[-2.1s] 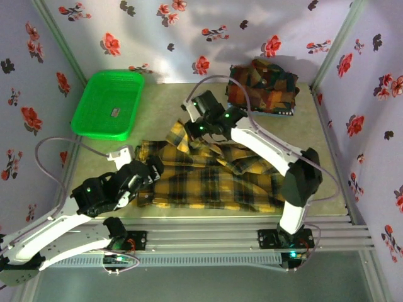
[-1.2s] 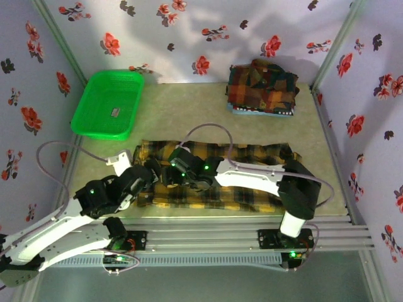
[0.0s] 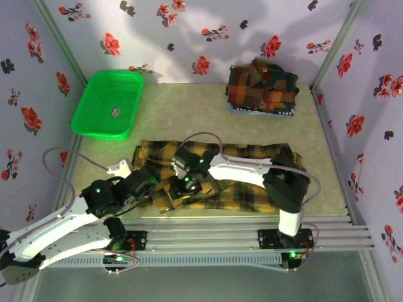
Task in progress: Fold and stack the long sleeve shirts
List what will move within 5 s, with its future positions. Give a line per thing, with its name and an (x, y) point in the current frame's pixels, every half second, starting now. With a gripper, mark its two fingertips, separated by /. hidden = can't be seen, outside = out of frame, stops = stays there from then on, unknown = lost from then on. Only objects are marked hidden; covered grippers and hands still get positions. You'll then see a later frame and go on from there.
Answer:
robot's left gripper: (133, 186)/(153, 172) (157, 209)/(174, 200) (156, 212)/(168, 204) (161, 201)/(163, 199) (156, 172)/(157, 171) (153, 153)/(155, 153) (158, 138)/(160, 139) (148, 153)/(150, 154) (131, 169)/(141, 168) (157, 156)/(170, 153) (152, 180)/(163, 176)
robot's right gripper: (174, 198)/(181, 196) (204, 154)/(221, 155) (214, 158)/(232, 159) (217, 157)/(235, 159) (233, 152)/(253, 158) (242, 155)/(262, 163) (246, 164)/(264, 173) (245, 162)/(263, 172) (244, 161)/(262, 171) (252, 162)/(269, 172) (250, 168)/(263, 177)

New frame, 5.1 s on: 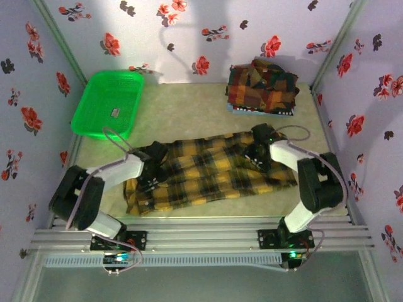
yellow plaid shirt: (207, 171) (178, 160) (171, 160) (177, 152) (182, 143) (183, 143) (183, 143) (183, 143) (183, 143) (183, 142) (184, 132)
robot's left gripper: (149, 184)/(160, 180) (148, 193)/(159, 185) (145, 166)/(159, 158) (140, 186)/(154, 179) (176, 173)/(189, 166) (148, 164)/(164, 153) (146, 188)/(162, 178) (145, 189)/(160, 178) (140, 190)/(156, 180) (155, 178)/(157, 177) (152, 156)/(152, 156)
robot's right gripper: (246, 158)/(258, 167) (204, 111)/(213, 120) (203, 115)/(219, 122) (198, 133)/(211, 137) (195, 96)/(204, 105) (207, 113)/(223, 124) (208, 173)/(225, 183) (202, 176)/(218, 186) (202, 176)/(217, 186) (207, 183)/(208, 183) (202, 156)/(203, 156)

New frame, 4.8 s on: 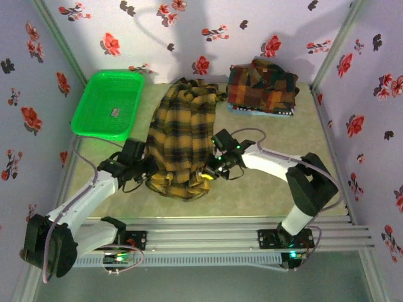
yellow plaid shirt: (183, 140) (185, 120) (187, 117) (188, 116) (188, 116) (188, 116) (188, 115) (188, 115) (188, 116) (184, 129) (178, 147)
robot's left gripper: (155, 169)/(156, 168) (150, 137)/(151, 137) (157, 124)/(158, 123) (149, 111)/(159, 96) (168, 144)/(169, 143) (174, 136)/(176, 135) (169, 108)/(174, 103) (164, 103)/(174, 88) (171, 158)/(182, 144) (155, 171)/(165, 155) (134, 191)/(143, 174)
robot's right gripper: (204, 175)/(205, 176) (204, 132)/(204, 133) (210, 124)/(211, 124) (210, 101)/(219, 115) (212, 135)/(214, 136) (205, 138)/(207, 139) (197, 115)/(204, 120) (200, 89)/(209, 99) (202, 128)/(212, 129) (188, 156)/(197, 161) (160, 157)/(174, 169)

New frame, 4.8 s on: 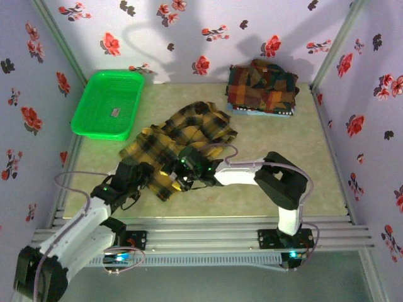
yellow plaid shirt: (178, 147) (178, 147) (178, 147) (177, 146) (177, 147) (177, 153) (179, 156) (182, 155) (186, 155) (190, 153) (191, 153)
robot's left gripper: (140, 186)/(150, 169) (135, 188)/(143, 174) (138, 178)/(144, 166) (142, 174)/(144, 171) (138, 166)/(139, 166) (138, 144)/(139, 143) (156, 138)/(157, 138) (173, 134)/(174, 134) (193, 138)/(193, 138) (201, 139)/(214, 136) (166, 117)/(183, 106)
robot's right gripper: (164, 172)/(174, 183) (161, 128)/(173, 129) (168, 146)/(176, 146) (168, 139)/(175, 140) (164, 138)/(168, 139) (156, 158)/(158, 159) (191, 119)/(198, 124) (217, 148)/(225, 151) (218, 149)/(225, 153) (228, 142)/(239, 148) (211, 133)/(227, 136)

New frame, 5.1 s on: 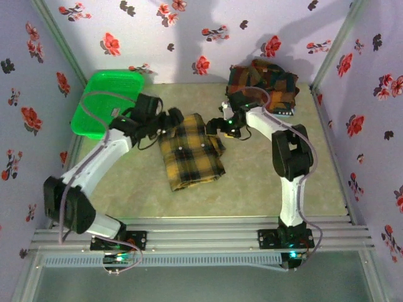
yellow plaid shirt: (191, 153) (191, 153) (192, 154) (256, 120) (228, 142) (217, 150) (217, 150) (205, 149) stops
robot's left gripper: (162, 128)/(180, 118) (169, 159)/(185, 151) (170, 160)/(187, 152) (145, 126)/(164, 116) (117, 156)/(138, 145) (144, 165)/(163, 152) (196, 154)/(201, 151) (195, 133)/(201, 131) (163, 104)/(180, 96) (170, 168)/(184, 157) (172, 163)/(183, 153)
robot's right gripper: (208, 133)/(225, 136) (202, 141)/(218, 141) (206, 146)/(206, 146) (255, 113)/(256, 112) (195, 163)/(204, 157) (215, 131)/(232, 132) (247, 154)/(252, 155) (194, 177)/(199, 180) (215, 119)/(232, 127) (231, 134)/(247, 132) (221, 137)/(235, 135)

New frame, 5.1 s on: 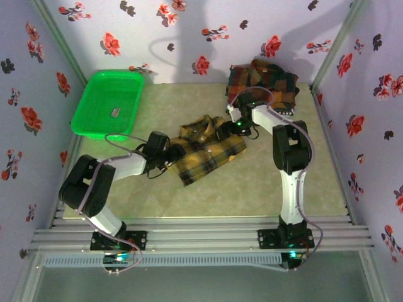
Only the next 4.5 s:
yellow plaid shirt: (203, 148) (204, 144) (229, 85) (240, 69) (248, 69) (259, 71) (261, 77) stops
robot's left gripper: (172, 162)/(183, 153) (170, 156)/(184, 145) (147, 117)/(164, 108) (133, 133)/(152, 123) (132, 137)/(151, 127) (123, 151)/(144, 141) (112, 158)/(134, 147) (104, 163)/(125, 152) (108, 158)/(129, 154) (109, 141)/(130, 138)
robot's right gripper: (220, 137)/(234, 136) (221, 139)/(222, 139) (230, 78)/(231, 78) (239, 62)/(241, 62) (257, 59)/(259, 59) (275, 69)/(282, 71) (293, 73)/(314, 79) (278, 123)/(301, 130) (281, 148)/(302, 156) (278, 138)/(299, 145)

